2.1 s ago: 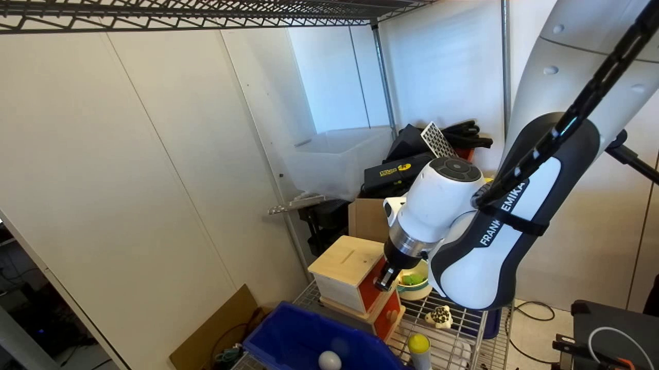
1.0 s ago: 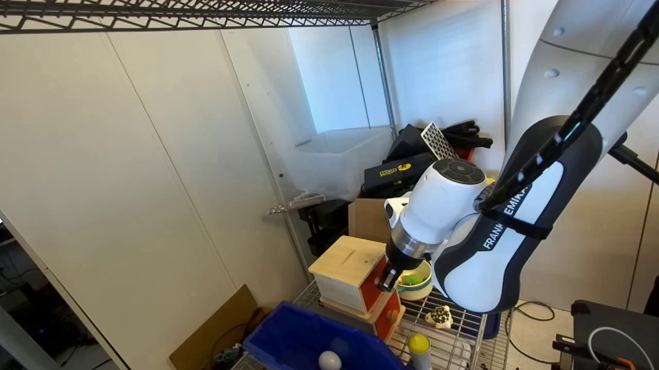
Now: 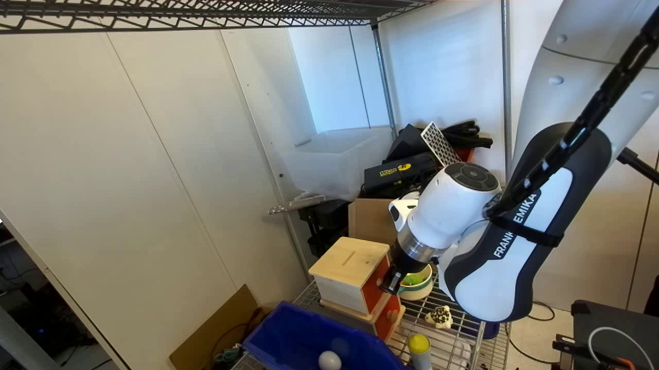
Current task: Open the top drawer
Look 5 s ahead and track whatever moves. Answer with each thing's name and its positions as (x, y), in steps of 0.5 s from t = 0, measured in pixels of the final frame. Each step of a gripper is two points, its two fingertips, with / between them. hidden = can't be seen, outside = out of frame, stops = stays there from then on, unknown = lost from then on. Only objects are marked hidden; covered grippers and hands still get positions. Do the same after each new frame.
wooden drawer with red front: (356, 277) (358, 278) (359, 279) (362, 280) (364, 281) (367, 283) (369, 284) (372, 285) (373, 283) stops
gripper: (387, 280)/(383, 289) (387, 281)/(384, 289) (390, 282)/(387, 291) (394, 284)/(391, 293) (397, 286)/(394, 295) (401, 287)/(397, 297) (403, 289)/(400, 298) (405, 289)/(402, 299) (405, 289)/(403, 299) (407, 288)/(404, 298) (410, 284)/(407, 293)

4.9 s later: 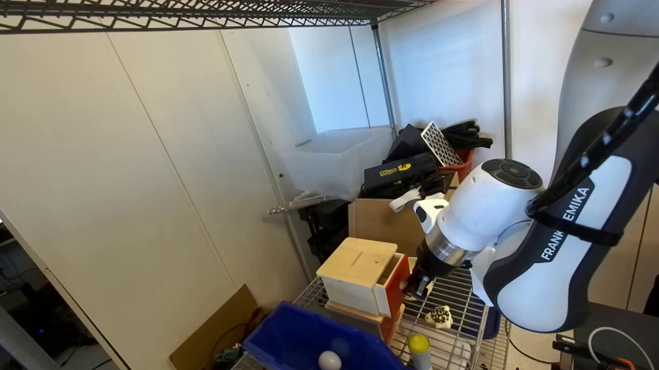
wooden drawer with red front: (376, 281) (376, 281) (376, 281) (377, 281) (378, 282) (379, 283) (381, 284) (384, 285) (386, 286) (388, 282) (390, 279)
gripper: (410, 284)/(407, 293) (410, 283)/(407, 292) (410, 284)/(407, 293) (411, 285)/(408, 295) (411, 286)/(409, 296) (414, 289)/(411, 298) (414, 288)/(412, 298) (417, 289)/(415, 299) (421, 291)/(419, 301) (422, 287)/(419, 297) (424, 283)/(421, 293)

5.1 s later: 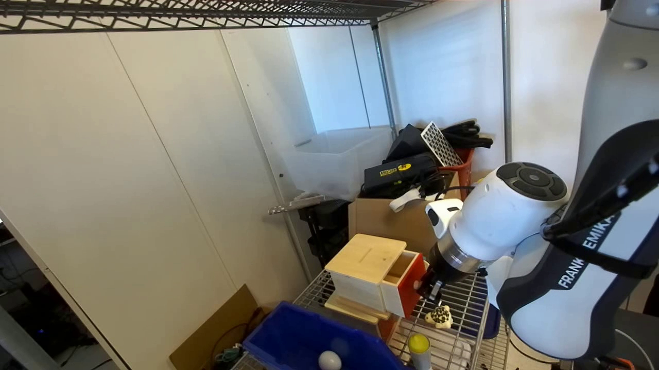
gripper: (424, 283)/(421, 293) (424, 282)/(421, 292) (424, 282)/(420, 291) (428, 273)/(418, 299) (430, 268)/(418, 302) (438, 274)/(427, 309) (452, 278)/(444, 316) (472, 292)/(470, 335) (474, 290)/(472, 333) (468, 280)/(464, 325) (474, 267)/(471, 318)

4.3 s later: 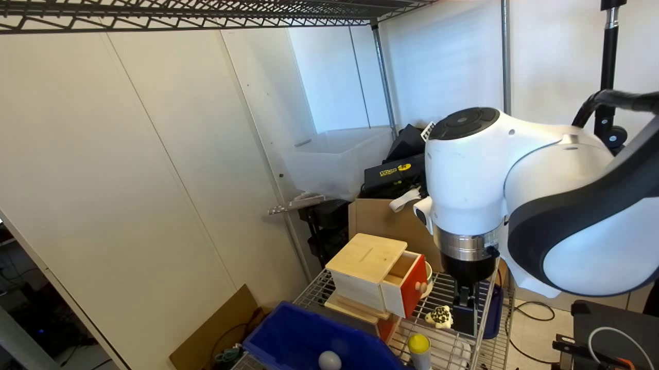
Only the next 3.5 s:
gripper: (470, 283)/(467, 327) (468, 274)/(464, 322) (485, 258)/(484, 313) (487, 261)/(487, 317) (488, 261)/(487, 317) (490, 252)/(485, 303) (491, 247)/(484, 296) (491, 247)/(483, 296)

